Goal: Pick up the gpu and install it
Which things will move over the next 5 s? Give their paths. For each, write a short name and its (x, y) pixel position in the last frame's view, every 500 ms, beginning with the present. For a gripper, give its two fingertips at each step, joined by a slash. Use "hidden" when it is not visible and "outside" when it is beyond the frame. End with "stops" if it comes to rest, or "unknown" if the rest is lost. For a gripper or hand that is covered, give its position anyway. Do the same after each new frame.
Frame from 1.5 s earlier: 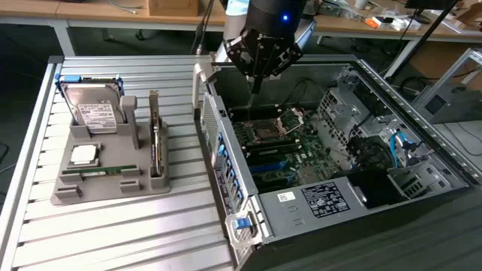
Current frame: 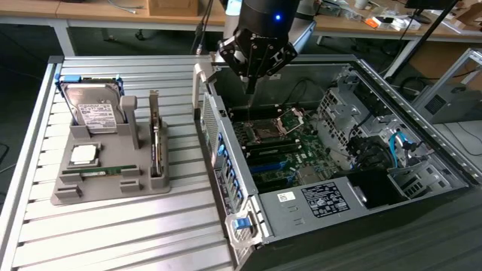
gripper: (248, 90)/(247, 90) (246, 90)/(246, 90) (245, 90)/(244, 90) (242, 90)/(242, 90) (240, 90)/(240, 90) (238, 90)/(238, 90) (237, 90)/(236, 90) (234, 91)/(234, 91) (232, 91)/(232, 91) (230, 91)/(230, 91) (228, 91)/(227, 91)

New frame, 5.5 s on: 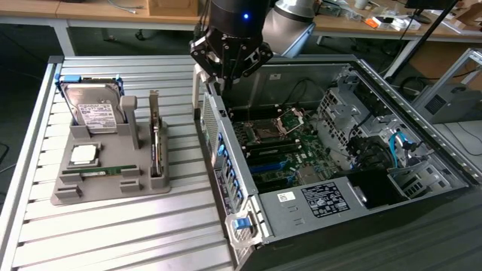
gripper: (225, 91)/(225, 91) (223, 91)/(223, 91) (221, 92)/(220, 92) (218, 92)/(218, 92) (216, 92)/(216, 92) (214, 92)/(213, 92) (211, 92)/(211, 92) (209, 92)/(209, 92) (207, 92)/(207, 92) (205, 92)/(204, 93) (203, 93)/(202, 93)

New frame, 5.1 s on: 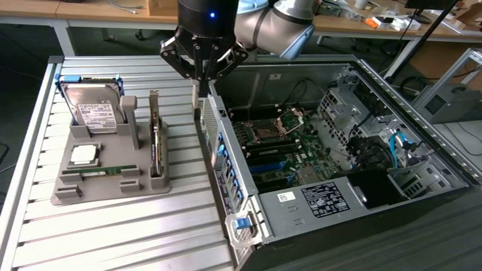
gripper: (202, 93)/(202, 93) (200, 93)/(199, 93) (198, 93)/(198, 93) (196, 93)/(196, 93) (195, 93)/(194, 93) (192, 93)/(192, 93) (191, 93)/(190, 93) (189, 94)/(188, 94) (186, 94)/(186, 94) (184, 94)/(184, 94) (182, 94)/(182, 94)

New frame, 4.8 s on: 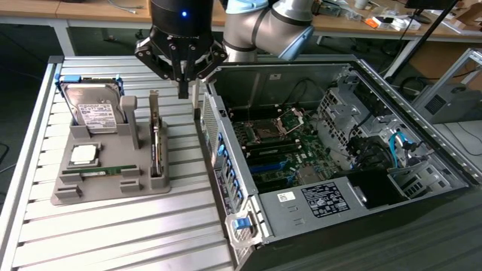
gripper: (183, 94)/(183, 94) (181, 94)/(181, 94) (179, 94)/(179, 94) (177, 94)/(176, 94) (175, 94)/(174, 94) (173, 94)/(173, 94) (171, 95)/(171, 95) (169, 95)/(169, 95) (167, 95)/(167, 95) (165, 95)/(165, 95) (162, 95)/(162, 95)

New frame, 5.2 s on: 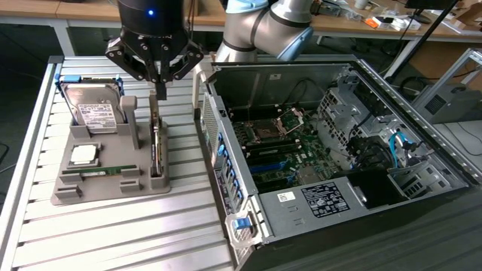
gripper: (161, 95)/(161, 95) (159, 95)/(158, 95) (157, 95)/(156, 95) (154, 96)/(154, 96) (153, 96)/(153, 96) (153, 96)/(153, 96) (153, 96)/(153, 96) (159, 95)/(146, 96) (165, 95)/(140, 95) stops

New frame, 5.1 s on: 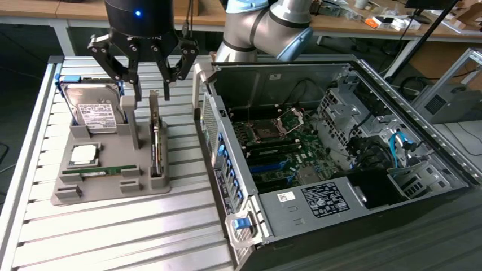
gripper: (165, 96)/(140, 96) (165, 97)/(140, 97) (165, 98)/(140, 99) (165, 99)/(140, 100) (165, 100)/(140, 101) (164, 101)/(140, 102) (164, 102)/(139, 103) (164, 104)/(139, 104) stops

